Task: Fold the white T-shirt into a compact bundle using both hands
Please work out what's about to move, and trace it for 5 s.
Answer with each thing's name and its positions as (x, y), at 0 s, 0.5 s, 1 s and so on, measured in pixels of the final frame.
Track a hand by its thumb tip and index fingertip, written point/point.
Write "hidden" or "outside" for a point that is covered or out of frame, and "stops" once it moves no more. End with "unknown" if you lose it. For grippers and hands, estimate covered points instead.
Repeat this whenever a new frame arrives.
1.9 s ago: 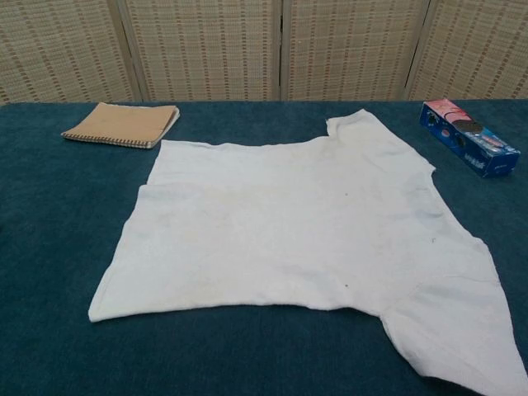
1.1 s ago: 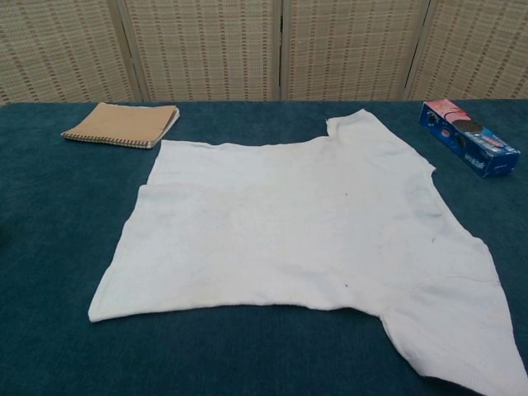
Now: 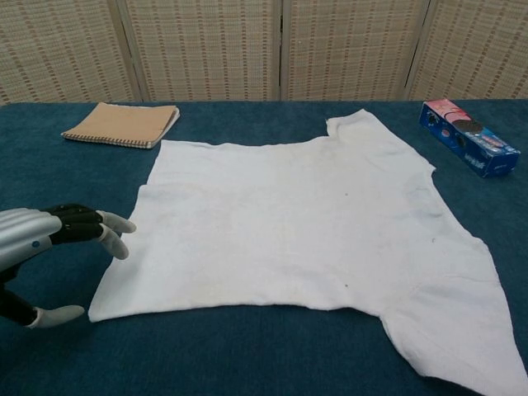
left robot hand: (82, 310)/(125, 257) (99, 323)/(139, 270) (104, 325)/(144, 273) (111, 322)/(148, 271) (116, 301)/(142, 270) (125, 281)/(133, 274) (126, 270)/(131, 265) (121, 267)/(125, 263) (118, 270)/(121, 266) stops
right robot hand: outside outside outside outside outside outside (526, 247)/(526, 199) (520, 272)/(499, 230) (511, 299)/(478, 261) (508, 306)/(479, 269) (502, 301)/(471, 269)

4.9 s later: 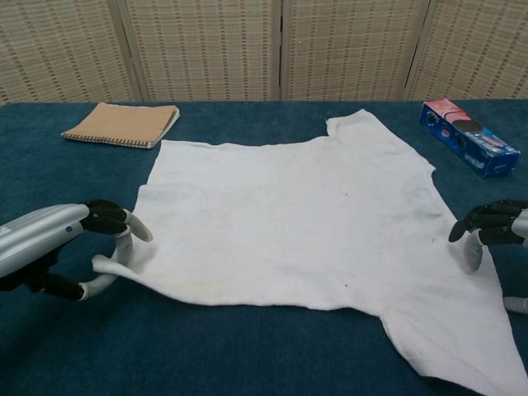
white T-shirt: (318, 238) (318, 238) (318, 238) (320, 237) (311, 248) (290, 285) (283, 304) (286, 285) (278, 272) (273, 263) (271, 255)
left robot hand: (120, 271)/(122, 267) (118, 267)/(121, 263) (113, 263)/(117, 257) (87, 247)/(95, 242) (18, 245)/(30, 237) (0, 295)/(0, 283) outside (0, 274)/(0, 263) (34, 243)/(42, 234) (62, 224)/(69, 216) (83, 210)/(89, 203)
right robot hand: (503, 303)/(473, 270) (497, 293)/(466, 267) (481, 277)/(469, 271) (490, 266)/(476, 261) (516, 257)/(500, 250) (526, 295)/(526, 285) outside (526, 273)/(526, 262) (519, 251)/(506, 244) (493, 233)/(477, 229) (466, 220)/(452, 215)

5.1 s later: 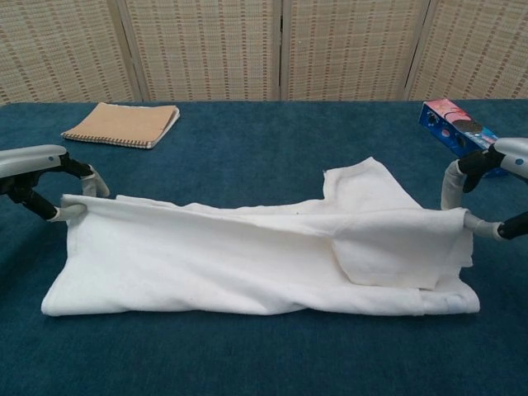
left robot hand: (85, 208)/(91, 200) (95, 202)/(101, 195) (106, 200)/(111, 193) (111, 201)/(116, 194) (112, 205)/(119, 195) (105, 204)/(121, 172) (94, 195)/(115, 148) (73, 183)/(92, 131) (43, 185)/(65, 127) (32, 198)/(55, 135) (25, 195)/(46, 132)
right robot hand: (464, 218)/(450, 212) (450, 201)/(438, 196) (446, 194)/(434, 188) (446, 195)/(434, 190) (444, 198)/(433, 192) (439, 200)/(429, 193) (433, 206)/(414, 183) (432, 219)/(397, 155) (439, 248)/(425, 216) (425, 267)/(419, 244) (414, 246)/(416, 236)

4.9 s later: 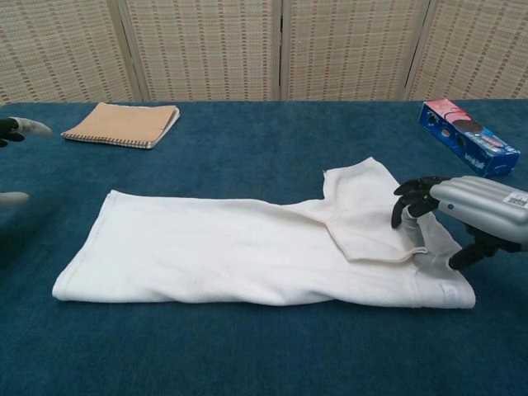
left robot hand: (28, 197)/(50, 134) (12, 188)/(31, 127) (0, 181)/(14, 121) (0, 181)/(13, 117) (1, 193)/(35, 136) (4, 209)/(52, 158) (29, 227)/(79, 178) (65, 241)/(114, 195) (80, 246)/(129, 202) (85, 246)/(133, 203) (91, 245)/(132, 210)
right robot hand: (415, 257)/(417, 247) (412, 204)/(412, 195) (408, 160)/(406, 152) (398, 142)/(387, 79) (447, 111)/(421, 41) (491, 114)/(456, 54) (510, 123)/(474, 70) (521, 120)/(490, 69) (526, 119)/(501, 68) (526, 119)/(508, 67) (526, 119)/(516, 66)

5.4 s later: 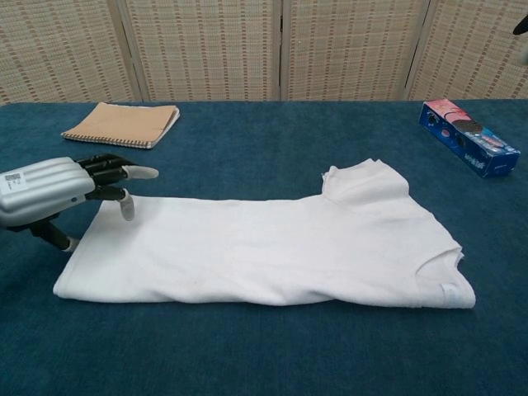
white T-shirt: (274, 245) (275, 245) (275, 244) (266, 239) (246, 236) (241, 236) (273, 238) (293, 242) (300, 243) (309, 244) (317, 245)
left robot hand: (97, 243)/(129, 219) (107, 237)/(122, 228) (111, 228)/(123, 222) (93, 202)/(107, 193) (68, 190)/(83, 181) (77, 182)/(94, 173) (160, 186)/(177, 175) (225, 199)/(242, 189) (268, 210)/(285, 196) (312, 212)/(330, 196) (336, 210)/(353, 193)

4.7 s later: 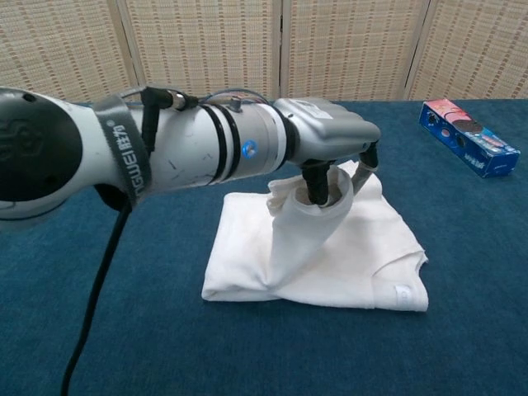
left robot hand: (332, 211)/(351, 196) (339, 209)/(355, 192) (347, 200)/(363, 182) (345, 198)/(380, 148) (327, 177)/(369, 104) (183, 152)/(215, 75) (55, 163)/(88, 83) (21, 181)/(61, 104) (3, 198)/(42, 123) (0, 205)/(33, 129) (0, 208)/(25, 131)
right robot hand: outside outside outside outside outside (526, 153)/(526, 116) (487, 173)/(474, 151) (431, 177)/(408, 184) (384, 198)/(355, 229) (375, 220)/(353, 248) (386, 196)/(370, 220)

